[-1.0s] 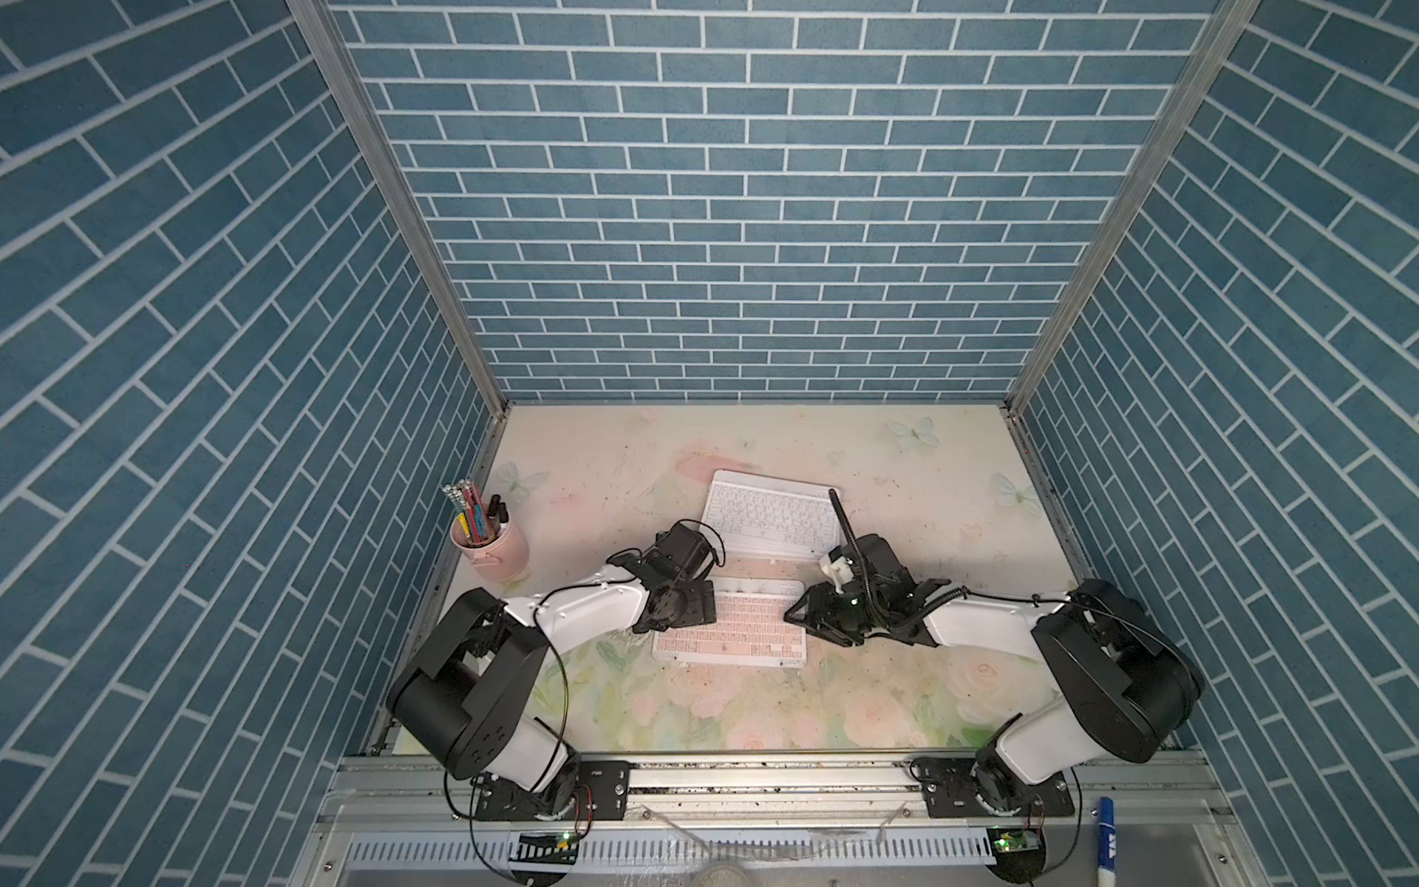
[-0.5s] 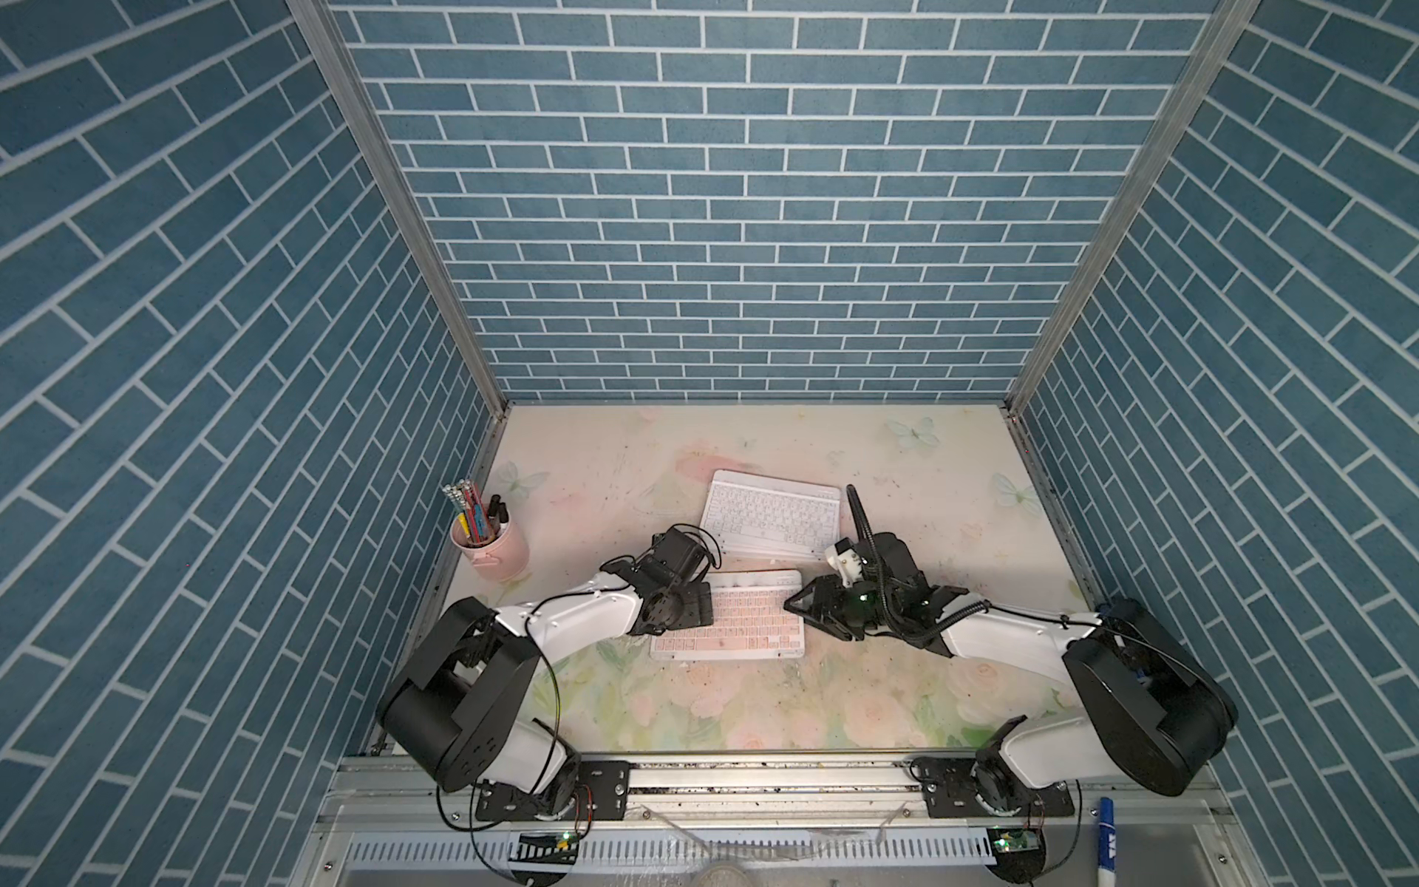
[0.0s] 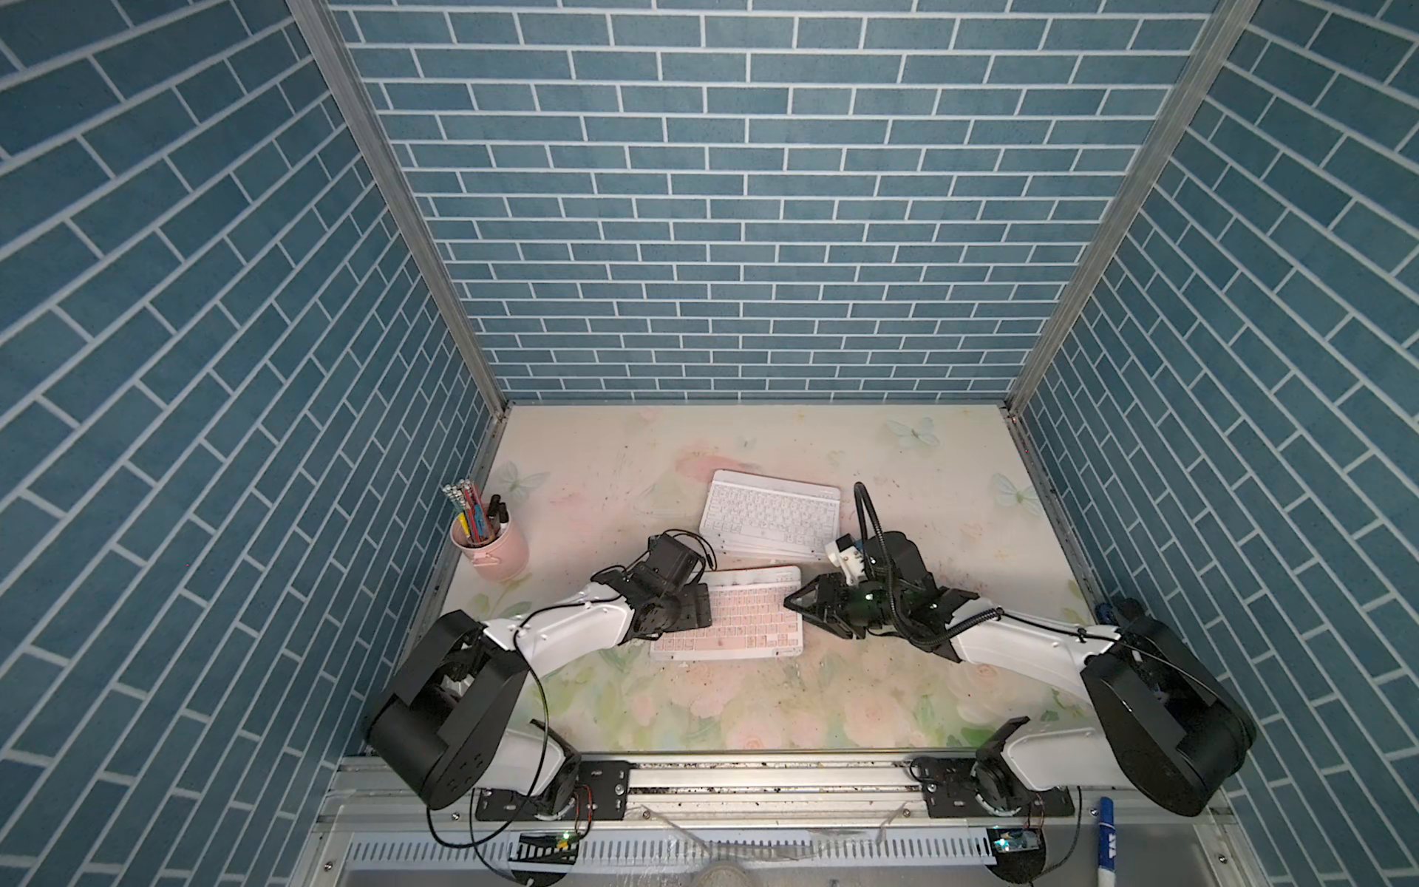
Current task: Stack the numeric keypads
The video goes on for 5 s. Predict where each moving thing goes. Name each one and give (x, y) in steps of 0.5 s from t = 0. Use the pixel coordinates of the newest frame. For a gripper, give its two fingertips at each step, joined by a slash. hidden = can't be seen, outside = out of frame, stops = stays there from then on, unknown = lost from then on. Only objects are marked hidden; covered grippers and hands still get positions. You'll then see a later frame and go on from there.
pink keyboard: (730, 614) (730, 613) (730, 612) (744, 618) (747, 627) (749, 628) (760, 584) (774, 529) (783, 494) stops
robot's left gripper: (659, 618)/(708, 611) (660, 619)/(708, 610) (661, 619)/(708, 610) (705, 621)/(747, 615) (699, 623)/(743, 616) (695, 618)/(740, 609) (673, 584)/(719, 571) (661, 578)/(707, 564) stops
robot's right gripper: (783, 602)/(797, 614) (781, 600)/(794, 611) (780, 599)/(791, 610) (769, 613)/(777, 620) (779, 629)/(787, 633) (788, 631)/(789, 632) (800, 594)/(801, 595) (814, 525)/(814, 526) (823, 497)/(824, 497) (818, 495)/(819, 496) (812, 498)/(812, 498)

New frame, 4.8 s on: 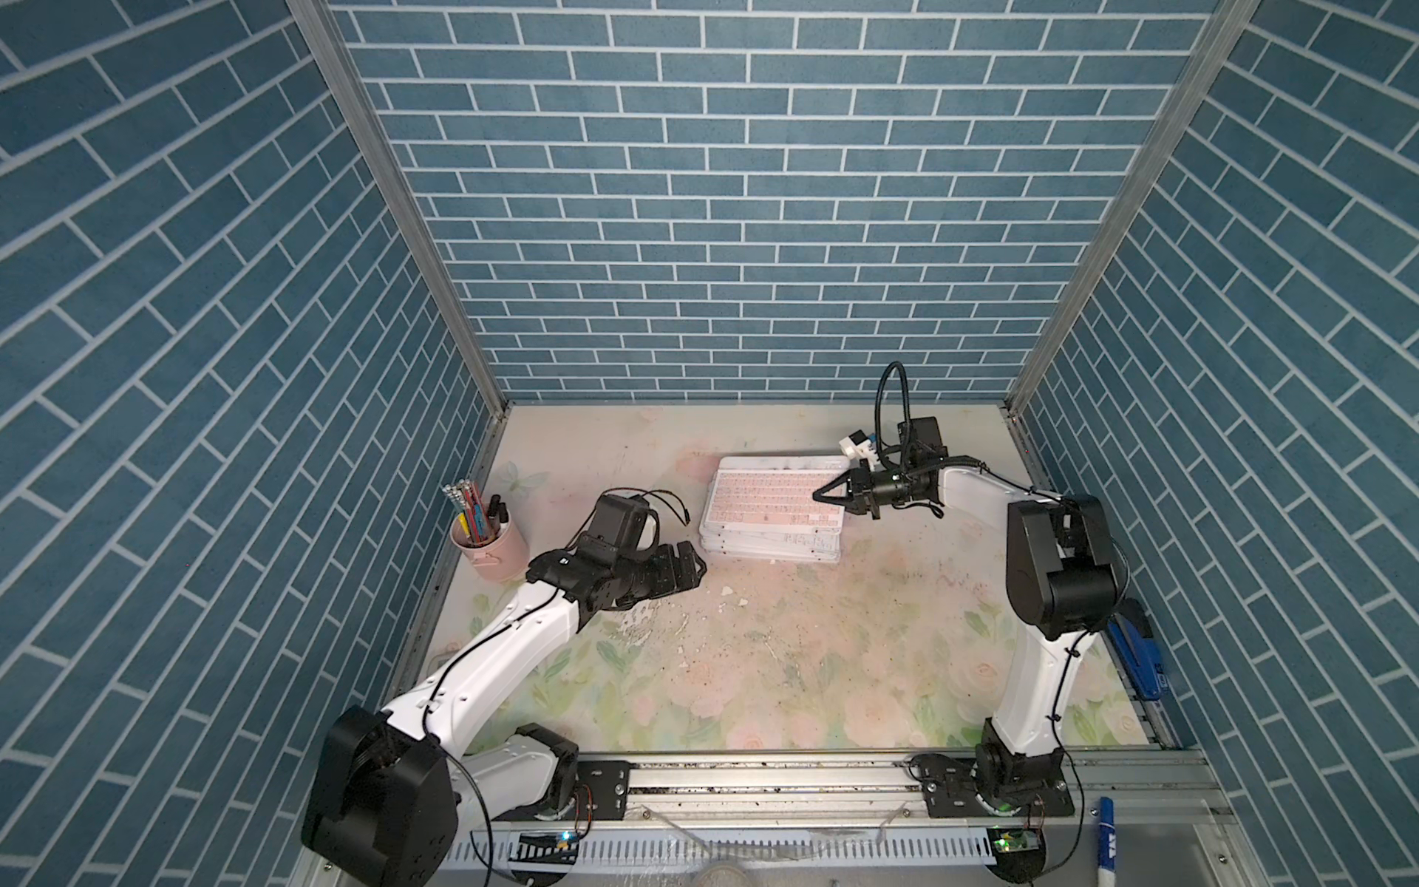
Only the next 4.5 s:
robot's left gripper: (657, 582)/(704, 567) (658, 583)/(705, 569) (658, 586)/(705, 571) (656, 588)/(702, 573) (621, 560)/(674, 550) (560, 507)/(622, 497) (520, 530)/(580, 518) (536, 529)/(592, 523) stops
robot's right gripper: (814, 496)/(814, 497) (810, 497)/(812, 501) (819, 507)/(825, 514) (841, 511)/(850, 517) (894, 491)/(906, 494) (954, 520)/(994, 528) (983, 548)/(1043, 569) (978, 534)/(1036, 554) (965, 515)/(1021, 528) (958, 520)/(1013, 531)

